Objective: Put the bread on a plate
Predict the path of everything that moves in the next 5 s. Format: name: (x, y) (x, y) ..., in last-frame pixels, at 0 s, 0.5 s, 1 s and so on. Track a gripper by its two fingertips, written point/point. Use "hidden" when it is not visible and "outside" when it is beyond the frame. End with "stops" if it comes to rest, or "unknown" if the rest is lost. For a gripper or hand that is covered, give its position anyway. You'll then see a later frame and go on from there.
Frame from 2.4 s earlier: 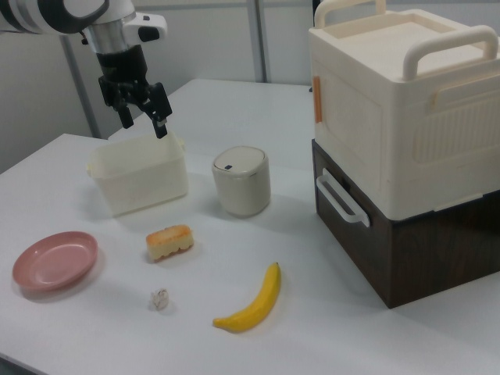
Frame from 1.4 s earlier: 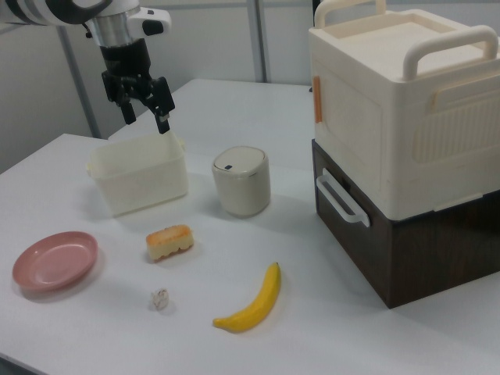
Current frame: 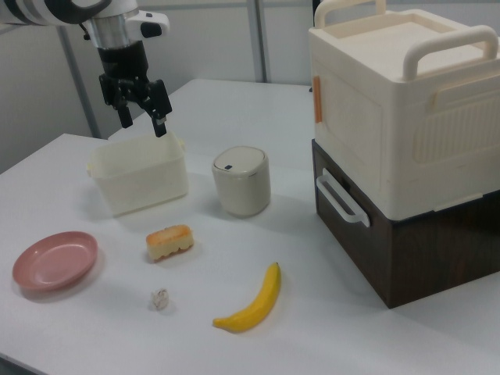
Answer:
bread: (170, 242) (170, 242) (170, 242) (170, 242) (170, 242) (170, 242) (170, 242) (170, 243) (171, 244) (174, 244) (147, 228)
gripper: (161, 135)/(131, 127) (161, 135)/(131, 127) (161, 135)/(130, 127) (161, 159)/(131, 152) (163, 185)/(134, 178) (173, 207)/(144, 201) (176, 229)/(148, 225) (184, 241)/(155, 237) (184, 254)/(156, 250) (177, 260)/(164, 259) (174, 247)/(174, 247)

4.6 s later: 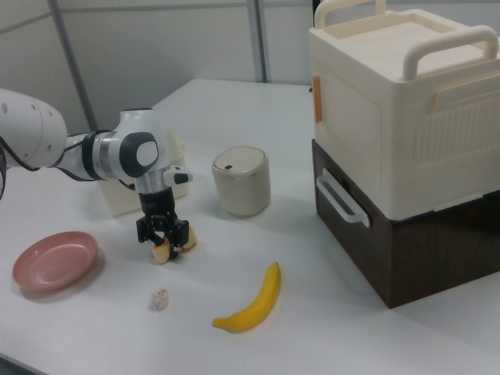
bread: (174, 245) (142, 225) (110, 206) (84, 201) (66, 220) (63, 236) (64, 250) (65, 259) stops
gripper: (176, 260)/(166, 259) (174, 240)/(174, 240) (115, 206)/(115, 206) (81, 212)/(81, 212) (59, 236)/(59, 236) (55, 249)/(55, 249) (62, 252)/(46, 256) (68, 243)/(38, 250) (112, 195)/(84, 196) (161, 158)/(131, 154) (189, 152)/(155, 146)

